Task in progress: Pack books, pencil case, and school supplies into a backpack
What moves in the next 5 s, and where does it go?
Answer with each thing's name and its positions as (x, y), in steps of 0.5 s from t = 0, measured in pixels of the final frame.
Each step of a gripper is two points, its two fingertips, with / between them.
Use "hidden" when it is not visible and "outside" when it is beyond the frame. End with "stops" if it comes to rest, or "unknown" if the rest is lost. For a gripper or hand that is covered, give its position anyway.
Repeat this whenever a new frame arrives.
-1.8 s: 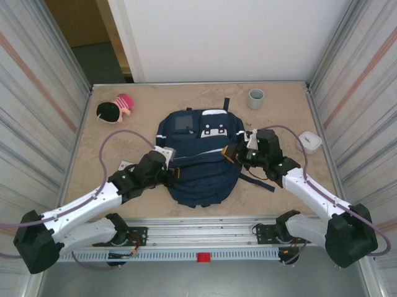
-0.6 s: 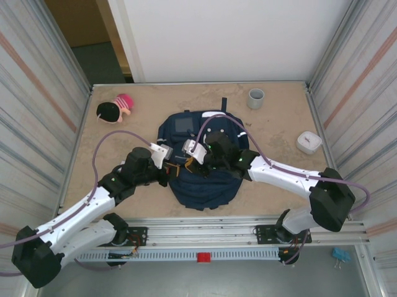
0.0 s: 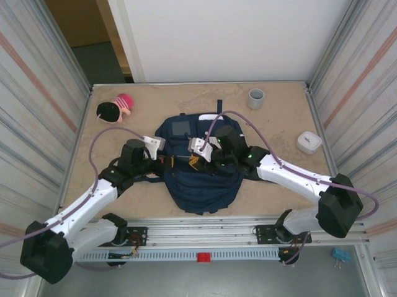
robot's left gripper: (172, 159)/(172, 159) (149, 154)/(164, 151) (119, 170)/(133, 152) (122, 178)/(130, 160) (126, 179)/(133, 162) (128, 176)/(133, 164) (132, 168)/(135, 154) (128, 179)/(132, 162) (127, 179)/(132, 163) (128, 176)/(131, 165) (129, 166)/(131, 155)
robot's right gripper: (190, 160)/(191, 159) (189, 161)/(194, 150) (189, 147)/(199, 139) (185, 146)/(195, 140) (185, 146)/(196, 140) (185, 146)/(196, 139) (179, 151)/(188, 147) (169, 155)/(178, 152) (169, 155)/(177, 152) (168, 156)/(176, 153) (159, 157)/(165, 156)

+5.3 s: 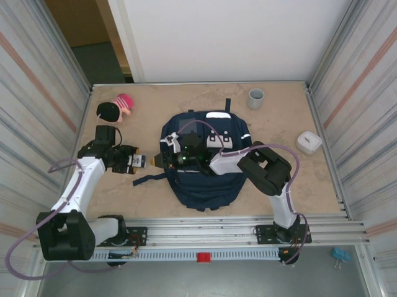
navy blue backpack: (205, 159) (205, 159) (205, 159) (205, 159) (205, 159) (205, 159) (205, 159) (205, 159) (202, 164) (196, 173) (196, 168)
small white ID card in clear holder: (136, 161) (143, 162) (153, 159) (176, 151) (217, 139) (240, 144) (243, 147) (243, 148) (242, 148) (240, 147) (228, 160)
robot's left gripper: (136, 166)/(138, 154) (142, 167)/(145, 156) (144, 168)/(146, 153) (138, 165)/(149, 150) (150, 143)/(168, 143) (199, 163)/(203, 182) (206, 162)/(208, 179) (206, 161)/(208, 171) (202, 167)/(202, 168) (189, 162)/(190, 162) (193, 148)/(194, 149)
robot's right gripper: (151, 160)/(157, 160) (147, 159)/(151, 159) (149, 159)/(150, 159) (185, 143)/(185, 143) (225, 137)/(226, 138) (251, 144)/(252, 145) (251, 148)/(251, 149) (251, 148)/(252, 149) (250, 149)/(251, 150) (249, 147)/(249, 147) (239, 164)/(240, 164)

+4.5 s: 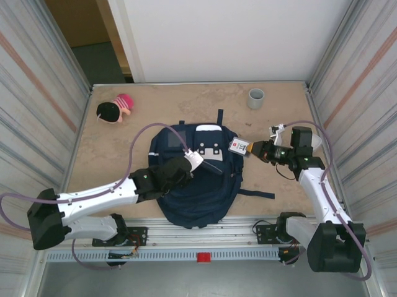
navy blue backpack: (196, 173) (196, 168) (196, 165) (198, 163) (199, 162) (199, 161) (199, 161) (198, 159) stops
small white ID card in clear holder: (240, 147) (228, 160) (223, 171) (218, 175) (207, 169) (201, 163) (202, 163) (202, 159) (202, 157) hidden hidden
robot's left gripper: (189, 161)/(190, 162) (193, 148)/(194, 149) (190, 145)/(191, 146) (194, 145)/(195, 146) (198, 147)/(199, 148) (197, 146)/(198, 147) (196, 146)/(197, 147) (198, 147)/(199, 148) (197, 148)/(199, 149) (181, 148)/(195, 158) (170, 160)/(180, 174)
robot's right gripper: (249, 147)/(249, 147) (239, 164)/(239, 165) (229, 166)/(230, 166) (228, 179)/(229, 179) (206, 164)/(207, 165) (211, 155)/(218, 159) (206, 174)/(211, 175) (202, 168)/(205, 169) (204, 156)/(212, 157) (219, 159)/(229, 164) (213, 162)/(221, 169)

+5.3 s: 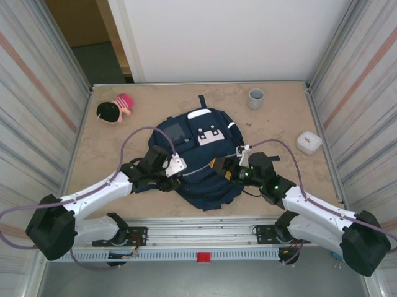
robot's left gripper: (170, 166)/(178, 181) (179, 174)/(179, 175) (182, 176)/(182, 176) (184, 180)/(184, 181) (189, 184)/(191, 190) (186, 168)/(189, 185) (194, 172)/(195, 180) (197, 179)/(198, 180) (199, 180)/(199, 181) stops
robot's right gripper: (212, 162)/(220, 168) (211, 161)/(219, 167) (204, 166)/(209, 171) (200, 164)/(200, 165) (196, 162)/(197, 163) (201, 164)/(202, 164) (204, 164)/(205, 164) (216, 166)/(226, 165) (203, 185)/(214, 183) (207, 177)/(210, 177) (209, 175)/(212, 175)

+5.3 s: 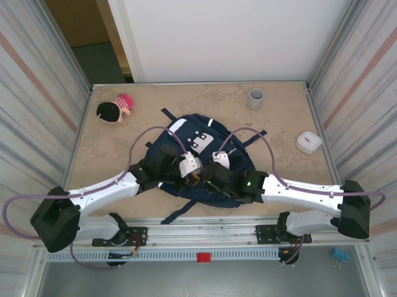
navy blue backpack: (201, 161) (201, 160) (200, 161) (200, 162) (200, 163) (199, 163) (198, 163) (197, 163) (195, 162) (188, 160) (184, 160)
robot's left gripper: (200, 177)/(200, 178) (200, 175)/(200, 175) (198, 175)/(198, 176) (194, 175)/(195, 179) (165, 164)/(180, 168) (161, 162)/(176, 160) (161, 148)/(174, 144) (170, 177)/(179, 171) (178, 176)/(179, 175) (159, 168)/(160, 167) (169, 161)/(181, 171)
robot's right gripper: (208, 174)/(210, 174) (212, 173)/(213, 173) (217, 174)/(218, 174) (229, 170)/(229, 170) (226, 177)/(226, 177) (216, 186)/(216, 186) (198, 185)/(199, 185) (197, 185)/(198, 185) (197, 184)/(197, 184) (225, 176)/(226, 176) (217, 179)/(223, 177)

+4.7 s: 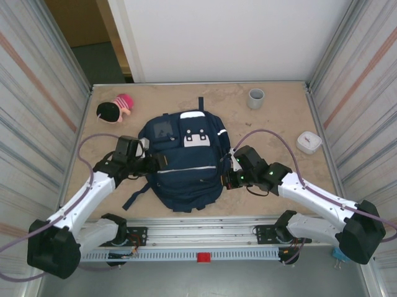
robot's left gripper: (154, 166)/(165, 162) (178, 165)/(186, 182) (186, 162)/(193, 179) (192, 174)/(192, 174) (188, 170)/(188, 170) (188, 170)/(188, 170) (188, 169)/(189, 169) (189, 169)/(189, 169) (186, 166)/(186, 166) (193, 167)/(198, 182) (201, 170)/(201, 172)
robot's right gripper: (223, 178)/(223, 178) (216, 177)/(223, 175) (213, 175)/(221, 172) (211, 174)/(219, 172) (204, 178)/(212, 174) (198, 171)/(206, 167) (201, 171)/(202, 170) (197, 170)/(199, 169) (211, 164)/(211, 164) (210, 171)/(210, 171) (208, 175)/(208, 174)

